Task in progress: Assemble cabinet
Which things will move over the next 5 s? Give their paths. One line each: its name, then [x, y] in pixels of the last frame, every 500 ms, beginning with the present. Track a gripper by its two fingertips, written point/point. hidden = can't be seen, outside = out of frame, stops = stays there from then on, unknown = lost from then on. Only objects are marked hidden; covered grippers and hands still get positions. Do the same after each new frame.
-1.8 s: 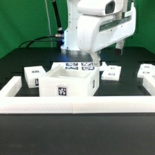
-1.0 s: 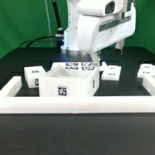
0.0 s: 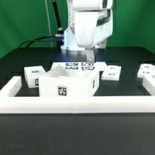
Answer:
white open cabinet body: [70, 82] [70, 82] [70, 82] [70, 82] [70, 82] [74, 82] [77, 82] [83, 83] [96, 83] [117, 82] [129, 83]
gripper: [92, 62]/[100, 55] [81, 65]/[88, 58] [82, 73]/[89, 65] [84, 79]/[92, 70] [86, 76]/[90, 72] [88, 74]/[88, 74] [89, 74]/[89, 73] [95, 74]/[95, 74] [106, 74]/[105, 74] [125, 74]/[125, 73] [134, 75]/[134, 74]

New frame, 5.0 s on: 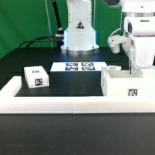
gripper: [134, 75]/[134, 74] [135, 76]/[135, 76] [133, 73]/[130, 69] [127, 56]/[130, 53] [139, 59]/[142, 55] [138, 65]/[142, 60] [144, 69]/[147, 63] [146, 69]/[148, 64] [147, 67]/[147, 65] [147, 66]/[147, 66] [149, 66]/[149, 66]

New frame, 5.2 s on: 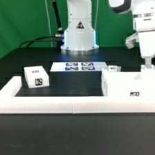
white cabinet door panel: [150, 71] [151, 71] [150, 70] [143, 67] [137, 63] [132, 61] [131, 63] [131, 64] [132, 64] [131, 65] [132, 68]
gripper: [149, 66]/[149, 65] [150, 66]/[150, 65] [149, 65]/[149, 64] [145, 51]/[145, 50] [138, 51]/[138, 51] [131, 54]/[130, 54] [131, 56]/[130, 56] [130, 57]/[130, 57] [131, 57]/[130, 57] [130, 58]/[130, 58] [131, 61]/[130, 60]

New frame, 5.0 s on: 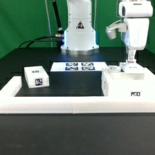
white open cabinet body: [131, 85] [129, 85] [127, 84] [128, 85] [131, 85] [131, 85] [132, 84] [132, 84] stops
white cabinet door panel: [132, 68] [130, 67] [127, 67] [130, 69] [134, 72] [137, 73] [141, 76] [141, 77] [141, 78] stops
gripper: [131, 61]/[130, 60] [131, 60]/[131, 60] [125, 60]/[125, 59] [130, 61]/[129, 61] [135, 64]/[134, 64] [134, 65]/[134, 64] [140, 68]/[139, 67] [140, 70]/[139, 69] [139, 69]/[139, 68] [131, 60]/[126, 55] [119, 55]/[120, 49]

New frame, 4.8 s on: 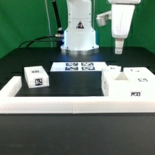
white cabinet door panel: [112, 73] [112, 73] [112, 73] [112, 73] [112, 73] [112, 73] [111, 70] [110, 65] [109, 63] [110, 62] [110, 62]
gripper: [120, 53]/[120, 48] [118, 58]/[119, 53] [115, 62]/[116, 56] [111, 71]/[113, 64] [112, 72]/[114, 66] [112, 71]/[113, 69] [112, 69]/[112, 68] [110, 60]/[110, 59] [110, 60]/[110, 59] [110, 59]/[110, 58] [110, 59]/[110, 58]

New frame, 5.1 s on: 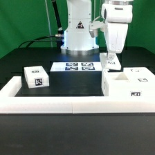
white cabinet door panel: [110, 62] [113, 62] [114, 62] [113, 63] [112, 65] [112, 66] [111, 66] [111, 65] [112, 65] [112, 64] [112, 63]
gripper: [110, 59]/[110, 58] [112, 59]/[112, 58] [114, 60]/[113, 59] [113, 61]/[112, 60] [112, 62]/[112, 62] [112, 63]/[111, 63] [111, 63]/[111, 63] [110, 62]/[110, 61] [111, 62]/[111, 61] [113, 62]/[112, 61] [111, 60]/[111, 60]

